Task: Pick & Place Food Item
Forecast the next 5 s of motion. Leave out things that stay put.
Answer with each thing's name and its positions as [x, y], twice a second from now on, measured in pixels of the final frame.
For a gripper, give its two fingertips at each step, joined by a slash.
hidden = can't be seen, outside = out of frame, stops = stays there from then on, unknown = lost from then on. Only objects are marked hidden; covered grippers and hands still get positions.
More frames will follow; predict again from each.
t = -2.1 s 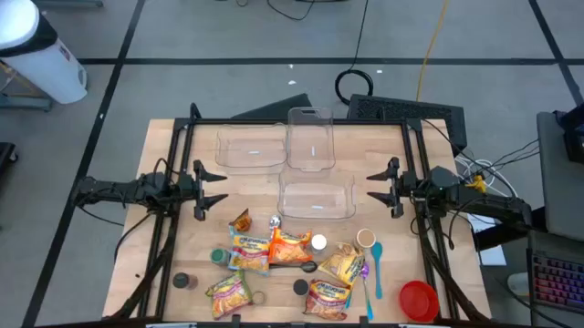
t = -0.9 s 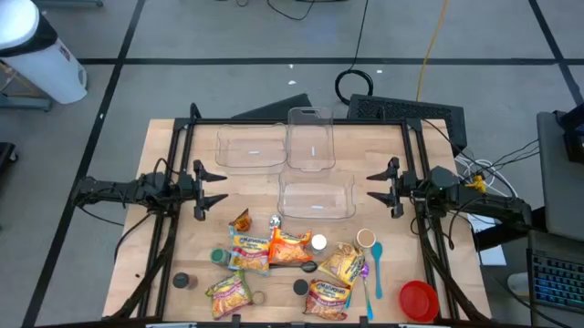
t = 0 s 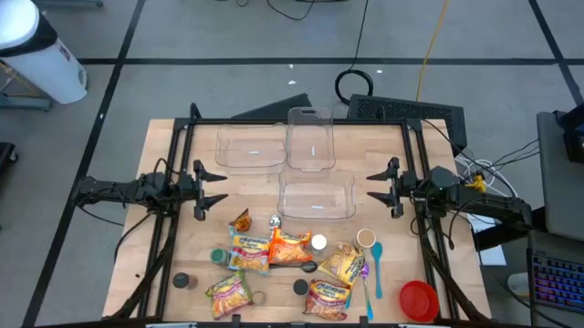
robot's right gripper: [365, 195]/[365, 181] [365, 195]/[365, 181] [365, 195]/[365, 181] [365, 195]/[365, 181] [365, 195]/[365, 181] [365, 195]/[365, 181] [374, 195]/[371, 182] [396, 204]/[388, 189] [409, 195]/[399, 181] [375, 232]/[360, 213] [363, 243]/[358, 223]

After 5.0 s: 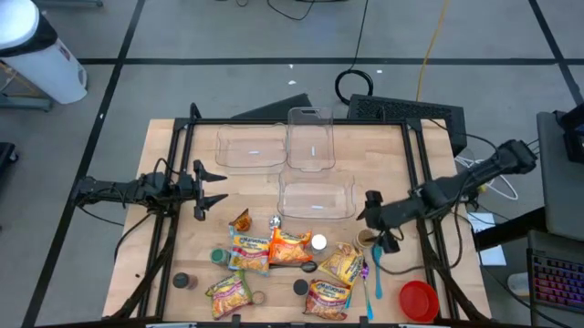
spice jar with tan lid: [363, 241] [363, 241] [363, 241] [361, 232] [355, 212] [346, 194] [334, 178] [326, 149] [332, 161] [339, 173] [340, 181]
robot's left gripper: [228, 179]/[228, 196] [228, 179]/[228, 195] [228, 179]/[228, 195] [228, 179]/[228, 195] [228, 179]/[228, 195] [228, 179]/[228, 195] [228, 179]/[228, 196] [228, 179]/[228, 195] [227, 178]/[228, 195] [215, 162]/[216, 178] [250, 150]/[257, 168]
robot's right gripper: [363, 243]/[358, 223] [366, 247]/[361, 228] [367, 247]/[363, 230] [373, 243]/[368, 226] [359, 223]/[358, 204] [348, 200]/[348, 182] [335, 182]/[335, 165] [325, 159]/[326, 143] [350, 171]/[351, 153] [350, 180]/[350, 163] [344, 188]/[343, 171]

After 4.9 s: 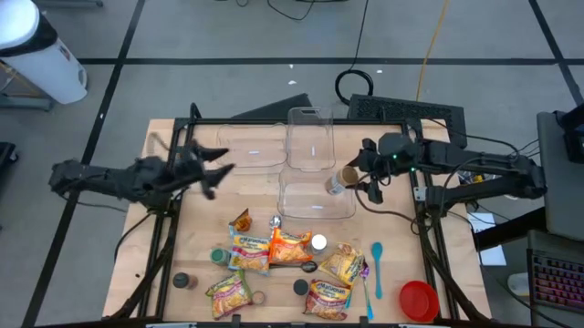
spice jar with tan lid: [341, 180] [337, 184] [335, 181] [333, 181] [331, 177] [327, 170] [325, 173] [325, 173] [324, 176] [318, 187] [317, 186]
robot's left gripper: [236, 151]/[242, 166] [304, 165]/[309, 188] [325, 178]/[328, 199] [329, 173]/[333, 194] [331, 175]/[333, 193] [327, 166]/[328, 184] [327, 169]/[327, 186] [327, 169]/[328, 187] [306, 170]/[309, 190] [304, 166]/[306, 187] [319, 168]/[319, 195]
robot's right gripper: [346, 187]/[344, 170] [342, 190]/[340, 172] [339, 188]/[337, 169] [337, 190]/[333, 172] [337, 189]/[333, 169] [349, 178]/[350, 156] [328, 188]/[326, 165] [324, 183]/[323, 165] [324, 184]/[323, 167] [318, 195]/[316, 178] [317, 196]/[315, 180]

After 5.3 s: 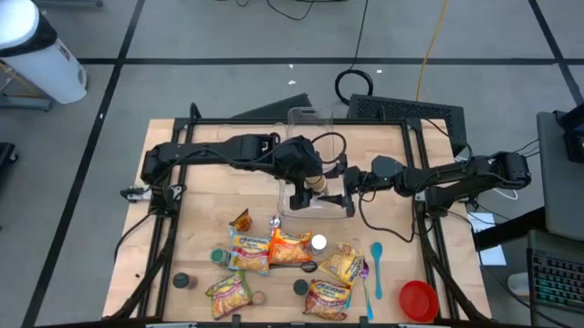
spice jar with tan lid: [316, 186] hidden hidden hidden hidden hidden hidden hidden hidden hidden [230, 138]
robot's left gripper: [318, 172]/[319, 192] [296, 151]/[300, 170] [246, 131]/[257, 145] [230, 128]/[242, 136] [222, 132]/[235, 138] [224, 132]/[237, 137] [223, 131]/[241, 138] [230, 128]/[244, 134] [221, 127]/[237, 133] [222, 125]/[237, 131] [234, 121]/[246, 131]
robot's right gripper: [317, 196]/[315, 179] [327, 197]/[324, 171] [344, 194]/[340, 167] stops

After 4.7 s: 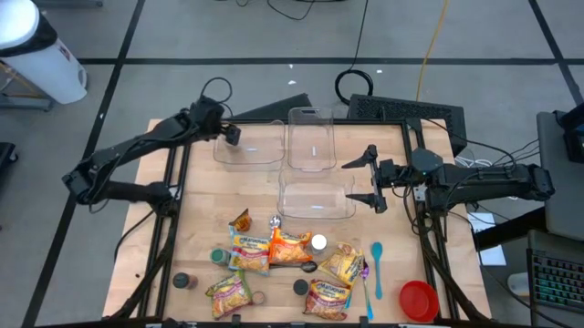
spice jar with white cap: [318, 244] [318, 244] [318, 244] [317, 244] [317, 243] [317, 243] [320, 218] [320, 204] [318, 202] stops
robot's left gripper: [222, 122]/[237, 128] [243, 131]/[252, 146] [247, 153]/[254, 171] [249, 162]/[255, 178] [255, 167]/[262, 183] [255, 168]/[262, 183] [280, 188]/[281, 208] [310, 197]/[311, 218] [312, 190]/[315, 210] [314, 195]/[315, 211] [316, 198]/[315, 212]
robot's right gripper: [346, 195]/[342, 168] [345, 200]/[341, 176] [337, 241]/[329, 215] [321, 251]/[317, 226] [319, 250]/[316, 231] [319, 247]/[317, 235] [326, 220]/[326, 206] [322, 207]/[323, 194] [322, 207]/[323, 193] [322, 209]/[322, 194] [335, 209]/[335, 189]

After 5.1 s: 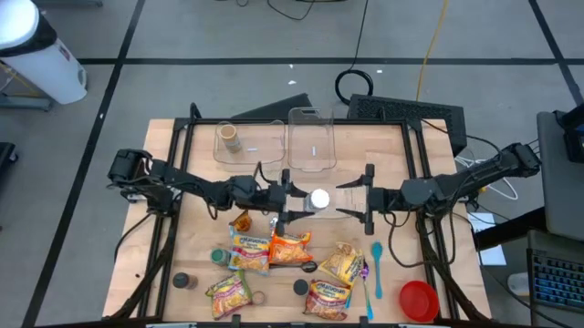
spice jar with white cap: [316, 201] [314, 193] [315, 194] [315, 194] [313, 200] [308, 202] [303, 202] [303, 202] [295, 195] [256, 164] [232, 143]
robot's left gripper: [315, 195]/[314, 210] [314, 192]/[313, 207] [314, 191]/[313, 206] [315, 198]/[313, 212] [296, 180]/[298, 198] [304, 178]/[304, 205] [306, 182]/[307, 208] [309, 187]/[309, 209] [301, 182]/[302, 197] [256, 147]/[262, 161] [229, 139]/[238, 148]
robot's right gripper: [336, 210]/[336, 189] [320, 208]/[320, 184] [311, 208]/[310, 187] [310, 205]/[310, 191] [310, 209]/[310, 195] [305, 211]/[304, 198] [302, 212]/[302, 199] [303, 212]/[302, 199] [304, 214]/[304, 194] [322, 213]/[321, 187] [327, 212]/[325, 185]

